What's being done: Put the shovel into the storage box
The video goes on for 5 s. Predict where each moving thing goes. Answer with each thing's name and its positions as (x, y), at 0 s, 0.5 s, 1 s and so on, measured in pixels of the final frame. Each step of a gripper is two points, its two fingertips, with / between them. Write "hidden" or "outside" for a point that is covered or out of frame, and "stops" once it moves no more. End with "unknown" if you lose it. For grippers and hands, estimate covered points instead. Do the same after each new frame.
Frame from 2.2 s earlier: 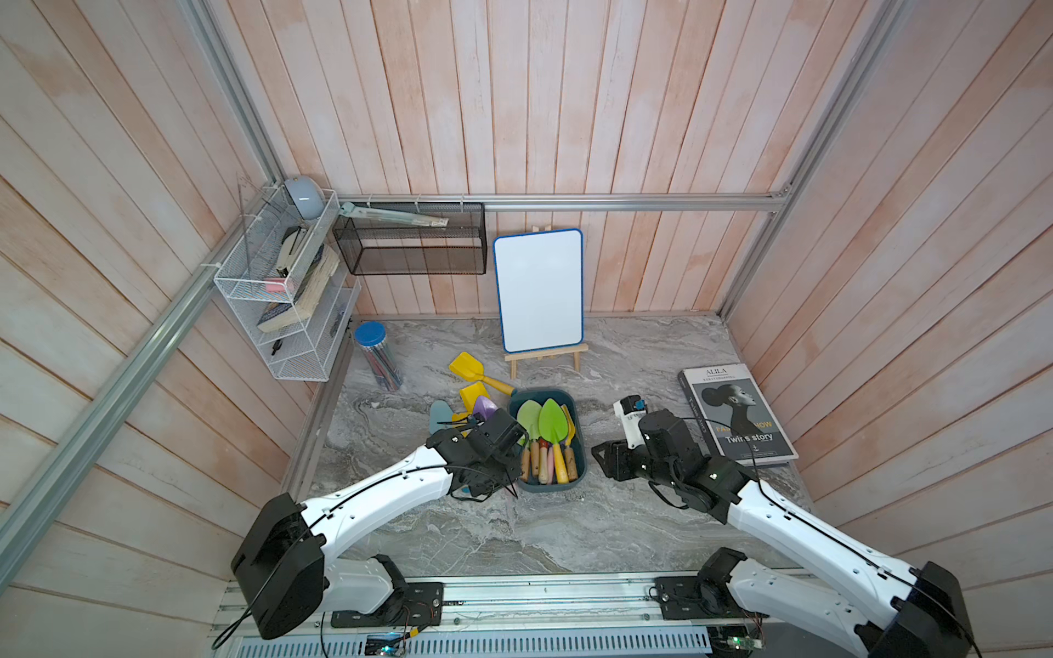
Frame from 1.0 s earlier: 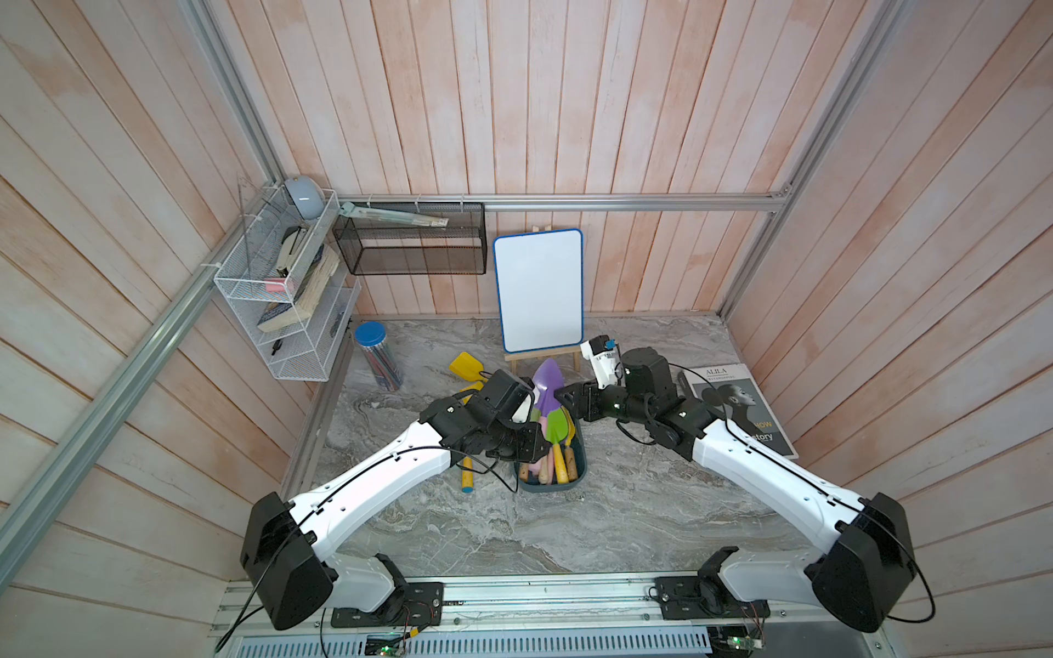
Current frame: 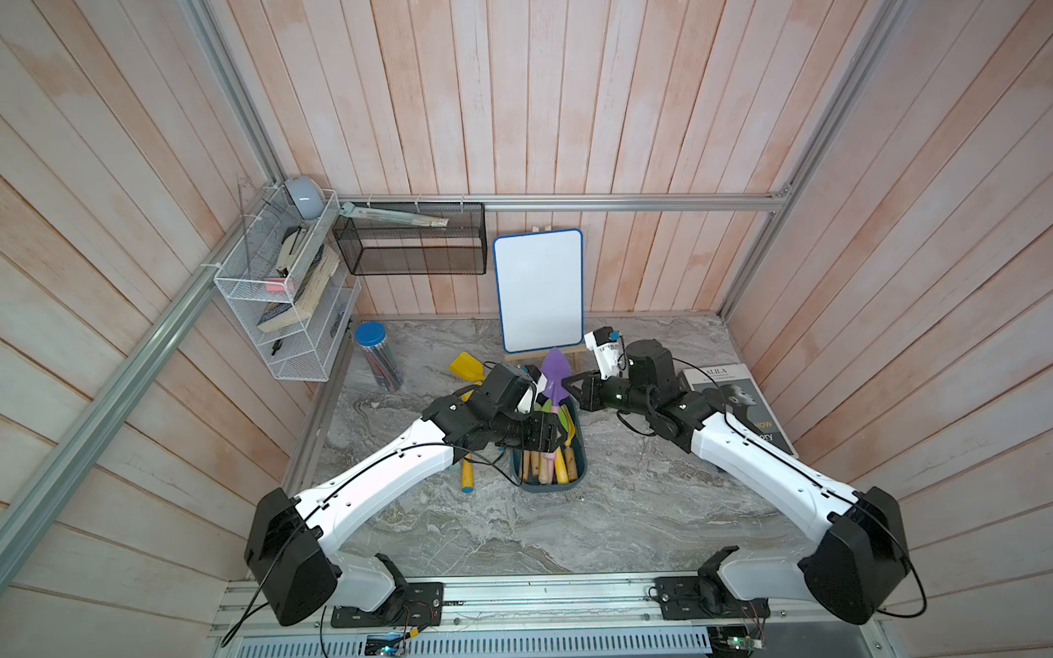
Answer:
purple shovel with pink handle: (553, 400) (546, 410) (538, 419) (532, 426) (530, 433) stops
robot's left gripper: (539, 434)/(566, 437) (516, 418)/(546, 419) (507, 420)/(537, 420) (506, 421)/(537, 420) (507, 421)/(537, 421) (507, 424)/(537, 423) (493, 429)/(525, 426) (458, 441)/(491, 431) (437, 458)/(465, 445) (443, 460)/(457, 453) (444, 459)/(453, 455)
robot's right gripper: (562, 382)/(563, 382) (554, 394)/(555, 394) (544, 403)/(545, 403) (536, 411)/(537, 411) (534, 419)/(535, 419) (534, 419)/(535, 419) (535, 421)/(542, 420) (541, 415)/(550, 415) (553, 415)/(560, 414) (561, 426)/(567, 425) (561, 425)/(567, 424)

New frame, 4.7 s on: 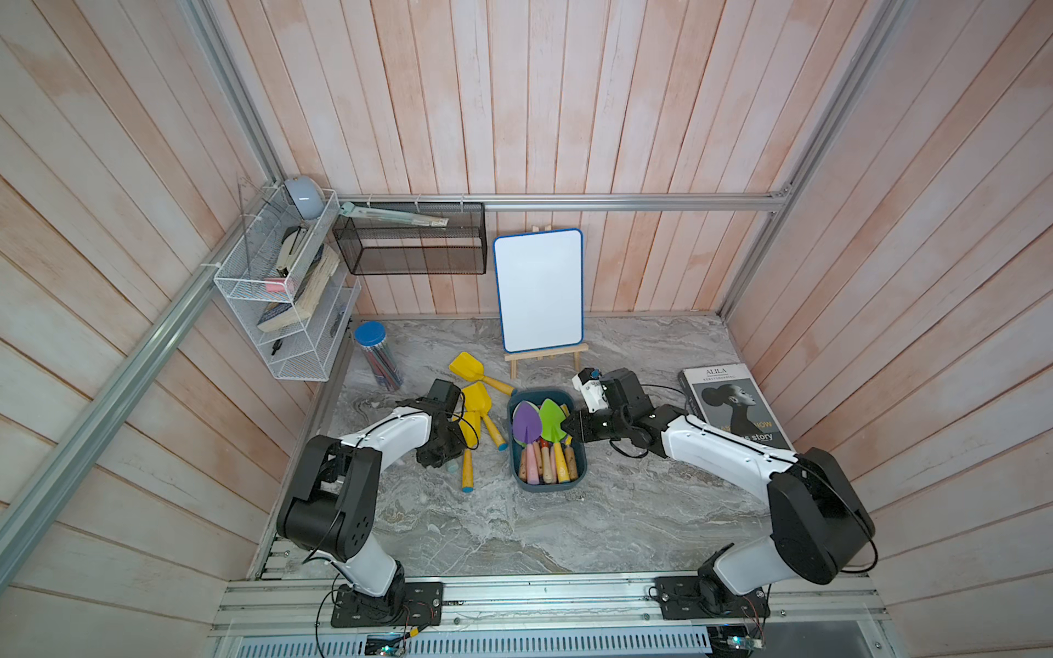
light blue shovel: (444, 434) hidden (474, 408) (506, 408) (514, 407) (515, 406) (529, 408) (541, 421) (543, 431) stops
robot's left gripper: (445, 459)/(455, 455) (442, 452)/(452, 447) (475, 437)/(485, 434) (506, 440)/(516, 439) (513, 439)/(523, 437) (511, 438)/(532, 435) (513, 428)/(538, 425) stops
robot's right gripper: (561, 426)/(567, 426) (559, 423)/(565, 423) (541, 409)/(547, 408) (523, 395)/(531, 395) (522, 394)/(526, 394) (523, 394)/(524, 393) (537, 392)/(538, 392) (551, 406)/(552, 406) (550, 416)/(551, 416) stops

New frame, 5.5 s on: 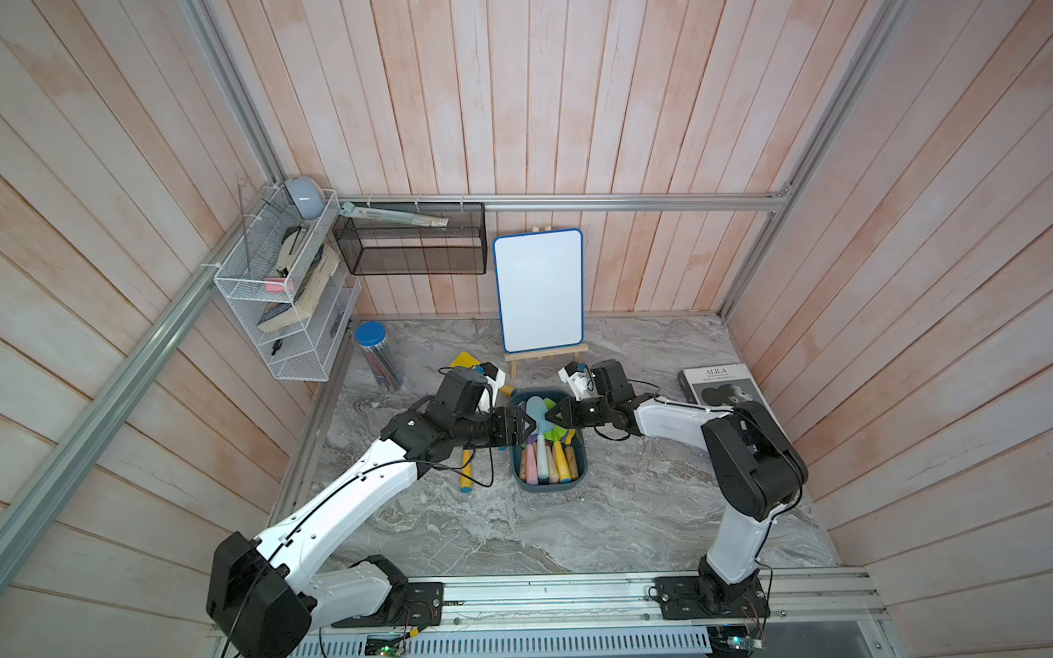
yellow shovel with blue-tipped handle: (467, 449) (467, 449) (467, 449) (467, 449) (467, 449) (467, 446) (485, 430) (499, 423) (509, 423) stops
robot's left gripper: (509, 429)/(535, 426) (503, 435)/(529, 431) (463, 469)/(493, 461) (451, 485)/(480, 477) (459, 481)/(472, 478) (460, 478)/(471, 476) (481, 458)/(492, 455) (500, 455)/(511, 452) (505, 456)/(515, 454) stops
robot's right gripper: (545, 417)/(549, 417) (547, 414)/(553, 414) (551, 412)/(559, 412) (563, 403)/(572, 402) (567, 414)/(575, 413) (567, 411)/(575, 410) (557, 407)/(565, 407) (528, 397)/(538, 396) (521, 394)/(532, 394) (519, 396)/(529, 395) (522, 397)/(524, 397)

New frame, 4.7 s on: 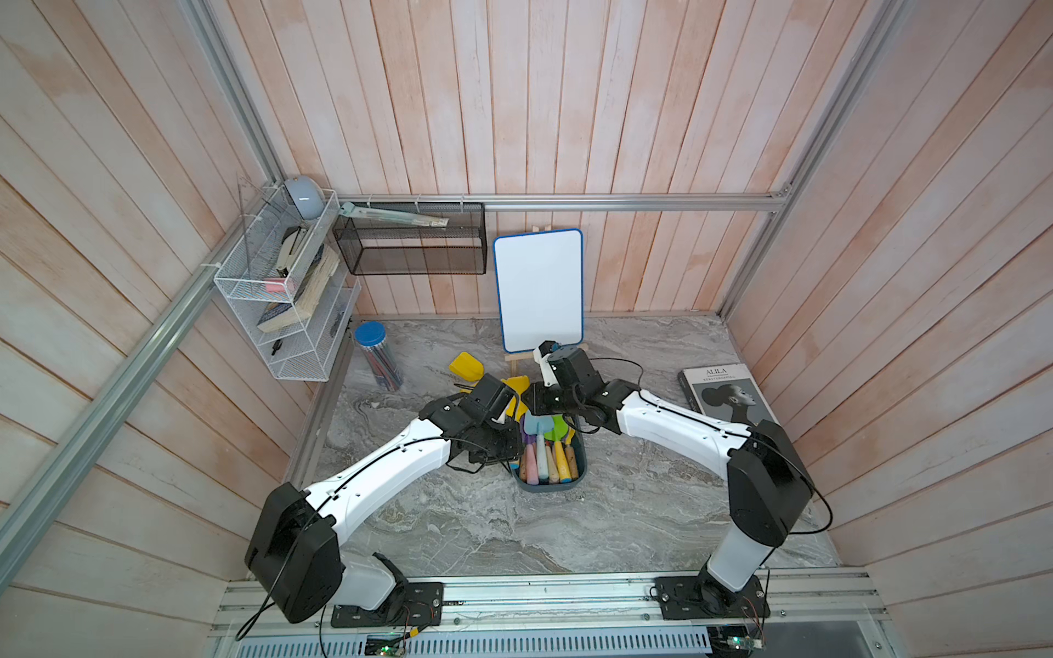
yellow shovel with blue-tipped handle: (513, 421) (518, 419) (535, 422) (552, 427) (551, 429) (551, 432) stops
robot's left gripper: (511, 454)/(522, 452) (507, 454)/(534, 449) (509, 443)/(541, 438) (513, 439)/(544, 435) (513, 439)/(543, 434) (513, 439)/(543, 434) (513, 439)/(543, 434) (512, 439)/(543, 434) (495, 444)/(528, 438) (468, 444)/(498, 432) (469, 442)/(497, 429)
robot's right gripper: (521, 398)/(526, 397) (524, 397)/(525, 397) (549, 400)/(550, 400) (560, 404)/(561, 404) (556, 406)/(557, 406) (554, 413)/(555, 412) (554, 413)/(555, 413) (553, 415)/(558, 414) (558, 413)/(565, 412) (563, 399)/(571, 398) (571, 396)/(579, 395)

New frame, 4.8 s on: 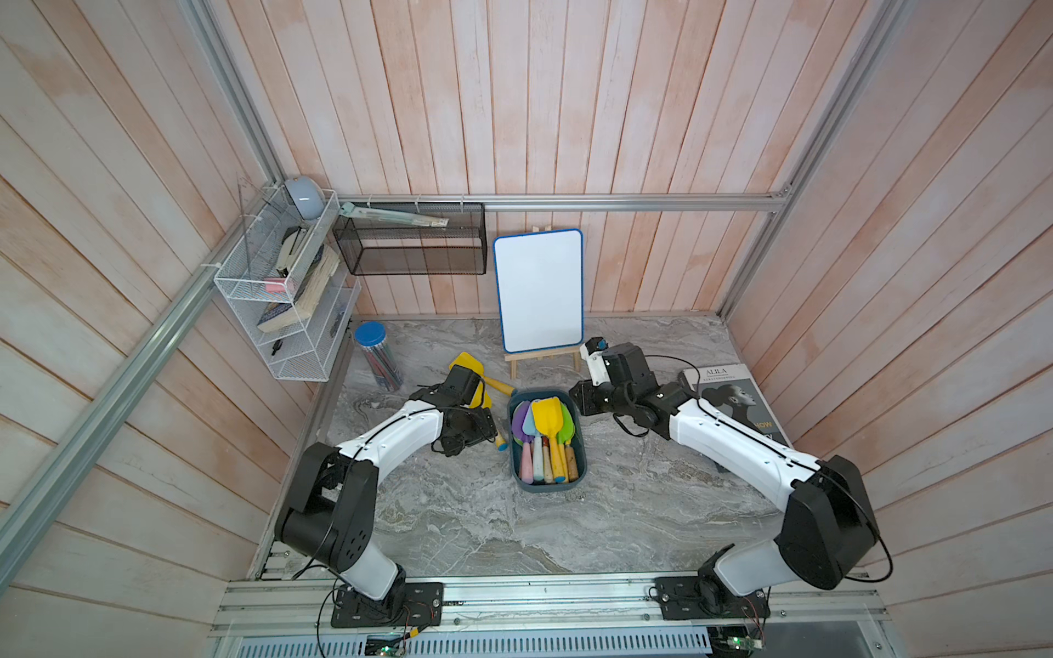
yellow shovel with blue-tipped handle: (484, 415) (484, 415) (482, 416) (480, 417) (485, 415) (505, 418) (513, 423) (519, 425) (523, 426) (530, 429) (537, 432)
robot's left gripper: (464, 445)/(493, 432) (474, 441)/(501, 428) (478, 441)/(500, 430) (483, 442)/(494, 436) (479, 438)/(489, 433) (500, 447)/(511, 444) (510, 452)/(521, 450) (511, 452)/(523, 450) (513, 451)/(525, 448) (508, 448)/(537, 442) (513, 439)/(542, 433)
robot's right gripper: (569, 393)/(577, 392) (572, 397)/(580, 396) (572, 399)/(580, 398) (572, 402)/(581, 400) (568, 403)/(576, 402) (544, 400)/(552, 400) (531, 395)/(540, 396) (528, 397)/(537, 397) (528, 397)/(529, 397) (529, 399)/(530, 399) (545, 407)/(546, 407)

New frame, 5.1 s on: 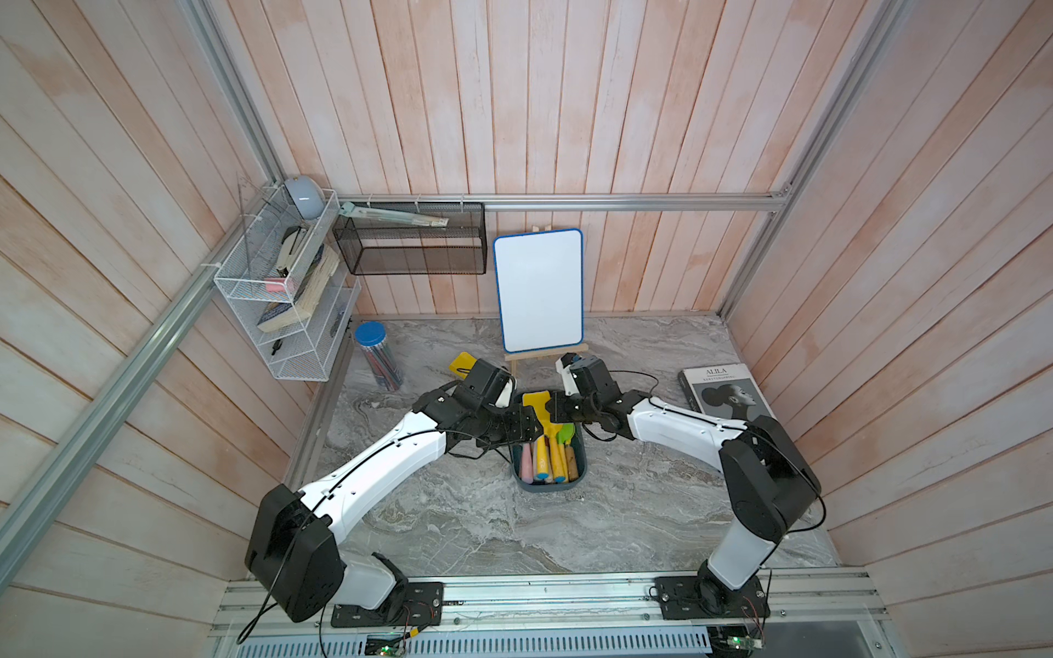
robot's left gripper: (514, 437)/(543, 432) (514, 435)/(543, 430) (514, 436)/(542, 431) (514, 436)/(542, 430) (503, 432)/(532, 425) (484, 421)/(510, 409) (478, 402)/(499, 385) (486, 396)/(506, 379) (499, 394)/(520, 378) (498, 398)/(516, 384) (485, 405)/(499, 394)
robot's right gripper: (546, 406)/(547, 406) (548, 405)/(549, 405) (545, 410)/(546, 410) (546, 411)/(547, 411) (547, 413)/(551, 413) (552, 407)/(558, 406) (557, 402)/(564, 401) (560, 403)/(567, 402) (575, 409)/(583, 409) (587, 414)/(594, 414) (590, 414)/(596, 414)

